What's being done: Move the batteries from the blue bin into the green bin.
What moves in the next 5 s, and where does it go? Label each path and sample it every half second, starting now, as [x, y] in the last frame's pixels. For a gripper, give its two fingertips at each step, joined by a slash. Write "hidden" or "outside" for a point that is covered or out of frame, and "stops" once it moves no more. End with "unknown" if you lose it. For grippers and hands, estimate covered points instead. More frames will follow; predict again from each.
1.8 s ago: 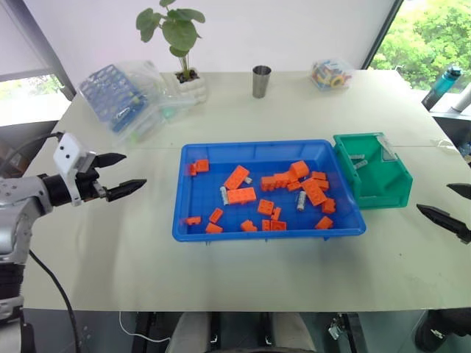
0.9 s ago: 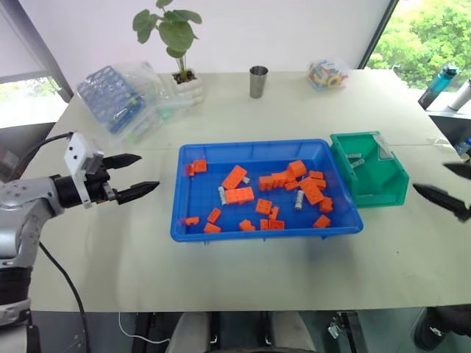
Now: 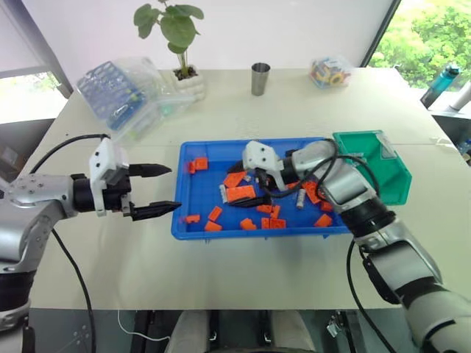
silver battery: [224, 196] [224, 196] [223, 195] [217, 174] [305, 157] [361, 170] hidden hidden hidden hidden [361, 183]
small orange brick: hidden [266, 182] [266, 182] [268, 182] [267, 181] [266, 181] [269, 182] [266, 182] [261, 173] [257, 169] hidden
left gripper: [172, 170]/[182, 204] [174, 169]/[185, 202] [176, 167]/[188, 200] [180, 166]/[191, 199] [190, 160]/[201, 194] [200, 155]/[210, 189] [197, 160]/[208, 193] [191, 160]/[204, 194] stops
right gripper: [227, 171]/[227, 204] [225, 179]/[227, 210] [222, 183]/[225, 209] [216, 163]/[217, 187] [310, 147]/[298, 167] [377, 136]/[353, 158] [286, 136]/[270, 160] [238, 168]/[235, 170] [235, 164]/[232, 165] [249, 151]/[239, 160] [238, 173]/[244, 186]

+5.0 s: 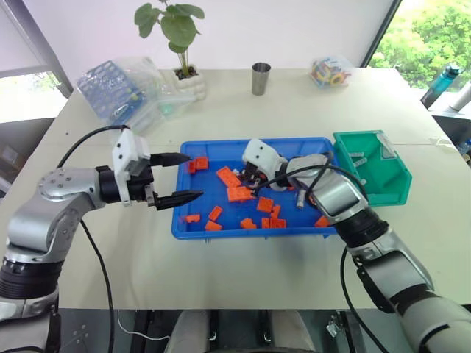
silver battery: [241, 176] [241, 176] [241, 176] [241, 176] [239, 176] [295, 132] [349, 164] [366, 189] [368, 192] [368, 192] hidden
long orange brick: [228, 178] [230, 176] [225, 177] [224, 177] [223, 179] [219, 183] [216, 184] stops
left gripper: [191, 157]/[204, 192] [191, 157]/[204, 192] [191, 157]/[204, 192] [191, 157]/[204, 192] [191, 157]/[204, 192] [197, 157]/[209, 191] [206, 155]/[217, 189] [208, 156]/[217, 191] stops
right gripper: [238, 173]/[244, 186] [242, 173]/[239, 186] [251, 159]/[243, 175] [245, 169]/[238, 182] [245, 173]/[240, 182] [300, 134]/[295, 139] [368, 149]/[349, 158] [346, 152]/[327, 163] [319, 175]/[301, 193] [307, 187]/[288, 209] [297, 188]/[285, 204]

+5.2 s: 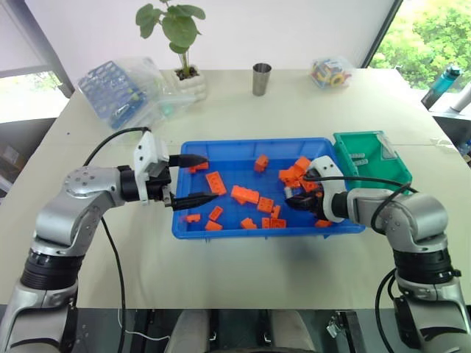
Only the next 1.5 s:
silver battery: [289, 196] [305, 159] [367, 174] [376, 176]
small orange brick: [286, 176] [284, 179] [278, 182] [280, 182]
left gripper: [208, 159]/[219, 194] [209, 158]/[220, 193] [213, 154]/[224, 189] [194, 146]/[205, 178]
right gripper: [293, 189]/[285, 201] [310, 161]/[303, 166] [386, 153]/[358, 161] [418, 153]/[398, 178]

